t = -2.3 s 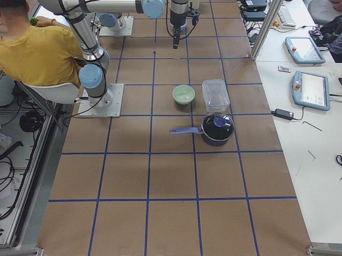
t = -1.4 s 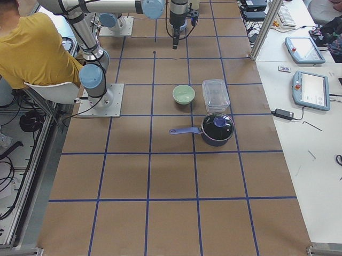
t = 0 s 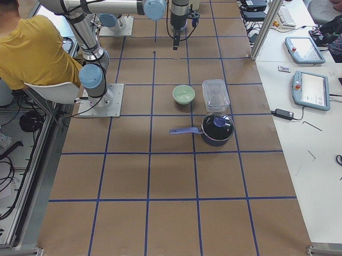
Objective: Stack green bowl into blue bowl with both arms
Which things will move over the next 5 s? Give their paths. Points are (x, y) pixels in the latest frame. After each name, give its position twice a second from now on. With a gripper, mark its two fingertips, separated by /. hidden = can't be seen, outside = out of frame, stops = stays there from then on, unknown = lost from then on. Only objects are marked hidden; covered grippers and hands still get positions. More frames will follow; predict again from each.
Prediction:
blue bowl: (180, 25) (180, 25) (180, 25) (180, 25) hidden hidden hidden hidden (194, 46) (194, 49) (194, 54)
left gripper: (175, 50)/(175, 47) (175, 51)/(175, 47) (175, 51)/(175, 48) (175, 52)/(175, 48) (175, 55)/(176, 51) (175, 58)/(176, 55) (175, 62)/(176, 58) (180, 74)/(181, 71) (185, 88)/(187, 84) (187, 93)/(188, 89) (186, 92)/(187, 90)

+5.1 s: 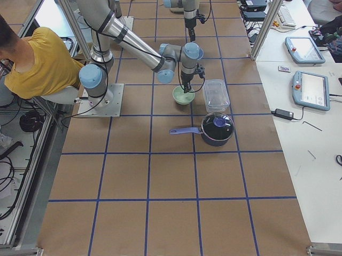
green bowl: (183, 94) (189, 81) (194, 68) (196, 58) (195, 50) (195, 49) (194, 51) stops
left gripper: (186, 92)/(187, 90) (189, 77)/(190, 75) (193, 62)/(193, 60) (194, 53)/(195, 50) (194, 45)/(195, 43) (195, 44)/(196, 41) (196, 45)/(197, 42) (196, 45)/(197, 42) (191, 44)/(192, 41) (187, 45)/(188, 42) (184, 52)/(186, 48)

